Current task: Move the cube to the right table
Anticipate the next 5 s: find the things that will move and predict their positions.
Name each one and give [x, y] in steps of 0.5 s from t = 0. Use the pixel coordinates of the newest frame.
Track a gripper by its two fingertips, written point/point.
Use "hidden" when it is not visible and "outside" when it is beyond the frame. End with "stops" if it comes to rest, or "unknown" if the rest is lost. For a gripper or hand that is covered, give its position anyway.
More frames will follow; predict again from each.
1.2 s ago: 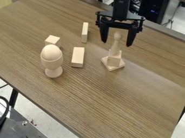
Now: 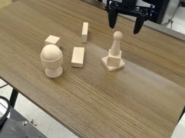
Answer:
black robot gripper: [112, 28]/[135, 34] [92, 16]/[115, 18] [73, 17]/[94, 20] [60, 18]/[80, 23] [45, 18]/[62, 25] [29, 19]/[42, 27] [23, 23]/[34, 32] [27, 25]/[41, 34] [34, 29]/[52, 35] [37, 34]/[55, 39] [40, 39]/[57, 44]

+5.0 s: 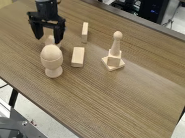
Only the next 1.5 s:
wooden cube: [53, 43] [53, 41] [57, 31] [60, 23]
black robot gripper: [40, 39]/[57, 44] [43, 46]/[59, 48] [48, 37]/[62, 40] [52, 29]/[65, 34]

